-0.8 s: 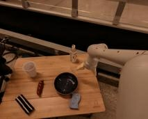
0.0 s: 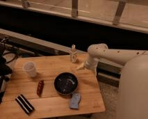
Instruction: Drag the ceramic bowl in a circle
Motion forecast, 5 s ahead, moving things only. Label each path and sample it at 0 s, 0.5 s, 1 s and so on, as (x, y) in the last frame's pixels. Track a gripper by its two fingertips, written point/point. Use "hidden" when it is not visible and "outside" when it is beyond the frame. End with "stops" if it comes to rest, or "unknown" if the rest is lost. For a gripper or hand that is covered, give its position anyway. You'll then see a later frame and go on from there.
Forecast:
robot's right gripper: (78, 71)/(94, 75) (78, 71)/(94, 75) (78, 71)/(94, 75) (75, 72)/(91, 76) (72, 74)/(88, 77) (70, 76)/(86, 77) (69, 76)/(85, 78) (68, 76)/(84, 77) (67, 76)/(83, 77) (66, 76)/(82, 77) (65, 76)/(81, 76)

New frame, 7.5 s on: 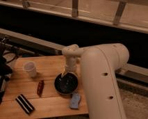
black ceramic bowl: (66, 84) (65, 83) (65, 83) (64, 83) (64, 83) (65, 81) (65, 79) (66, 78) (67, 76) (67, 75) (68, 73)
robot's right gripper: (64, 78)/(77, 78) (66, 79)/(80, 79) (69, 81)/(83, 82) (71, 81)/(77, 81) (71, 80)/(74, 80) (68, 79)/(70, 79) (66, 79)/(70, 78) (62, 78)/(71, 77) (62, 79)/(70, 77) (59, 78)/(71, 77) (64, 78)/(68, 78)

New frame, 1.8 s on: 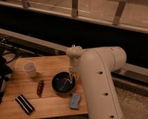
black ceramic bowl: (64, 83) (64, 82) (65, 80) (66, 79) (66, 77) (67, 76) (68, 74) (68, 73) (69, 71) (70, 70) (71, 68)
robot's right gripper: (73, 81)/(76, 81) (68, 79)/(71, 79) (65, 78)/(68, 78) (63, 78)/(71, 77) (63, 78)/(71, 77) (60, 78)/(71, 77) (62, 78)/(69, 77) (65, 77)/(66, 77) (66, 75)/(67, 75) (76, 69)/(76, 69) (78, 68)/(82, 69)

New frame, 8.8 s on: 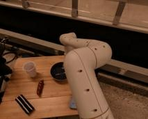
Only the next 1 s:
black ceramic bowl: (61, 72) (62, 72) (65, 69)
robot's right gripper: (65, 68)/(79, 69) (71, 74)/(84, 76) (74, 75)/(80, 76)

